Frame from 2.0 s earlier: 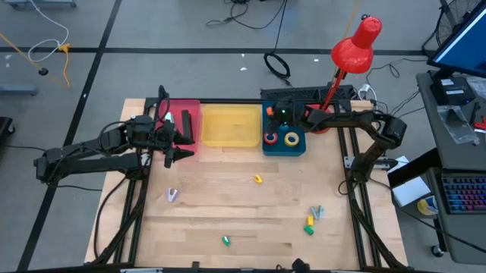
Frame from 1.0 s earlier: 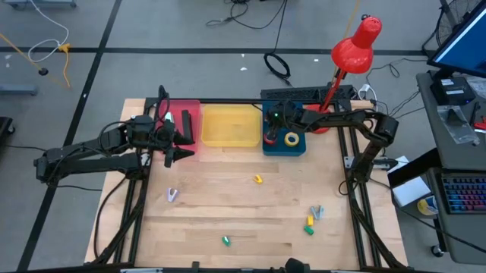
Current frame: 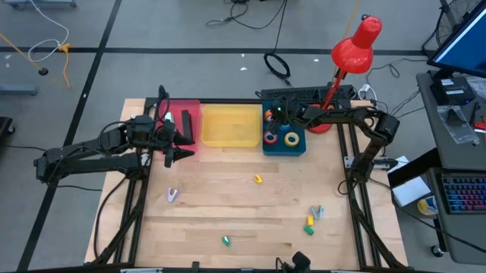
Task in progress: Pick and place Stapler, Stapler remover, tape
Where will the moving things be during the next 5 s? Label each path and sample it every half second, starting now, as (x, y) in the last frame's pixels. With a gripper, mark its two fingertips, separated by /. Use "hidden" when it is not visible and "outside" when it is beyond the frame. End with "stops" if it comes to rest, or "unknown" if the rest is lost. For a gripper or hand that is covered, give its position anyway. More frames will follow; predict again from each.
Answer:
robot's left gripper: (195, 143)/(195, 153) (195, 143)/(195, 153) (195, 143)/(195, 153) (195, 143)/(195, 153) (187, 171)/(188, 179) (168, 190)/(178, 194) (165, 185)/(176, 189) (160, 188)/(171, 193) (160, 191)/(171, 196) (170, 188)/(180, 193) (166, 181)/(175, 186)
robot's right gripper: (273, 114)/(275, 113) (269, 115)/(273, 110) (268, 114)/(272, 110) (269, 113)/(270, 112) (267, 130)/(267, 130) (282, 152)/(282, 152) (286, 156)/(286, 156) (286, 156)/(286, 156) (286, 156)/(286, 156) (287, 168)/(287, 168) (276, 171)/(276, 171)

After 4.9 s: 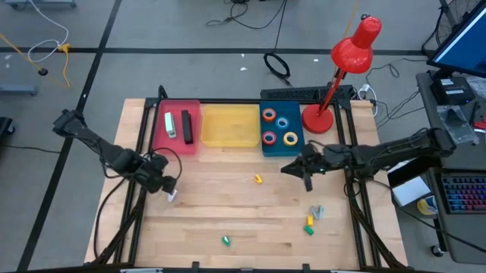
yellow staple remover: (258, 179) (258, 179) (258, 179) (258, 179) (258, 179) (257, 179) (257, 178) (245, 168) (232, 157) (222, 149) (222, 150)
robot's left gripper: (165, 182)/(175, 186) (166, 180)/(176, 184) (168, 177)/(178, 181) (169, 177)/(178, 181) (169, 176)/(178, 180) (170, 175)/(179, 179) (170, 175)/(179, 179) (190, 173)/(194, 180) (207, 159)/(210, 167) (219, 153)/(220, 160) (228, 152)/(229, 159)
robot's right gripper: (281, 170)/(281, 170) (265, 172)/(265, 172) (261, 178)/(263, 170) (256, 181)/(258, 172) (258, 183)/(260, 174) (254, 185)/(257, 176) (258, 181)/(260, 176) (250, 170)/(250, 168) (228, 153)/(228, 151) (221, 149)/(221, 147) (222, 151)/(222, 149)

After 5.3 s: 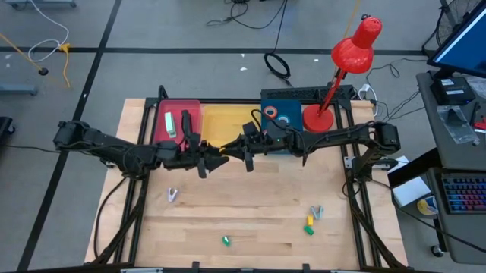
robot's left gripper: (229, 151)/(230, 158) (230, 155)/(230, 157) (230, 154)/(230, 156) (227, 159)/(227, 161) (185, 142)/(187, 142) (175, 141)/(177, 141) (177, 143)/(181, 143) (177, 143)/(185, 143) (193, 136)/(198, 138) (202, 135)/(205, 138) (203, 137)/(206, 140)
robot's right gripper: (222, 150)/(222, 149) (222, 150)/(222, 148) (221, 151)/(222, 147) (222, 148)/(223, 142) (222, 142)/(223, 136) (223, 137)/(224, 131) (223, 136)/(224, 130) (224, 143)/(224, 137) (273, 193)/(275, 188) (306, 218)/(312, 213) (308, 223)/(314, 218)

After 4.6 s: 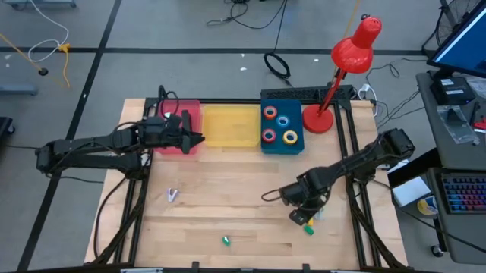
yellow staple remover: (310, 221) (310, 221) (310, 221) hidden hidden hidden hidden hidden hidden (261, 177) (252, 172)
robot's left gripper: (202, 135)/(205, 138) (203, 138)/(206, 141) (203, 137)/(206, 142) (203, 137)/(206, 143) (203, 137)/(206, 144) (203, 136)/(206, 142) (203, 136)/(206, 142) (202, 135)/(206, 142) (202, 135)/(206, 142) (205, 145)/(206, 152) (208, 150)/(206, 156)
robot's right gripper: (307, 221)/(313, 216) (308, 224)/(314, 219) (302, 222)/(310, 222) (303, 228)/(311, 229) (308, 232)/(317, 232) (307, 224)/(316, 225) (307, 224)/(315, 225) (307, 223)/(315, 225) (303, 224)/(306, 225) (275, 199)/(277, 199) (248, 170)/(248, 169)

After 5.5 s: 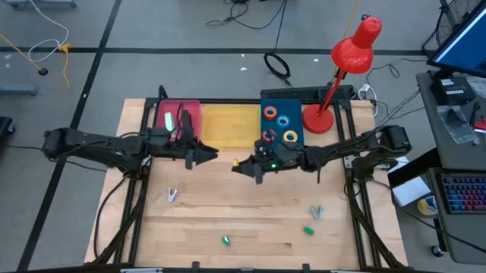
yellow staple remover: (235, 163) (232, 165) (228, 167) (227, 165) (226, 169) (226, 169) (226, 163) (226, 159) (226, 159) hidden (215, 152)
robot's left gripper: (218, 151)/(218, 155) (227, 159)/(226, 162) (227, 161)/(224, 164) (227, 161)/(225, 164) (227, 157)/(226, 161) (227, 153)/(226, 156) (227, 159)/(225, 162) (227, 156)/(226, 160) (231, 157)/(230, 159) (230, 159)/(230, 160) (226, 153)/(226, 154)
robot's right gripper: (233, 168)/(233, 167) (223, 173)/(224, 171) (225, 173)/(225, 171) (224, 171)/(225, 170) (224, 170)/(224, 169) (224, 175)/(225, 174) (223, 167)/(224, 166) (223, 163)/(224, 163) (223, 163)/(224, 162) (222, 163)/(224, 161) (227, 176)/(230, 172)

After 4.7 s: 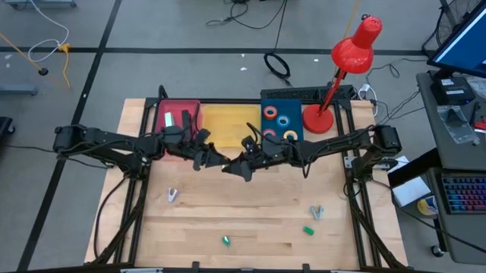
yellow staple remover: hidden (215, 152) hidden hidden hidden hidden (180, 122) stops
robot's left gripper: (230, 161)/(229, 162) (221, 147)/(221, 148) (183, 129)/(186, 129) (173, 117)/(176, 117) (175, 115)/(178, 115) (176, 114)/(180, 114) (179, 115)/(186, 115) (184, 112)/(190, 113) (192, 128)/(195, 131) (195, 131)/(197, 135) (195, 134)/(197, 137)
robot's right gripper: (222, 167)/(224, 164) (230, 177)/(233, 173) (230, 177)/(233, 174) (228, 176)/(231, 173) (228, 173)/(231, 170) (228, 173)/(231, 170) (228, 175)/(231, 172) (237, 201)/(238, 198) (289, 224)/(293, 221) (308, 222)/(313, 217) (313, 234)/(317, 229)

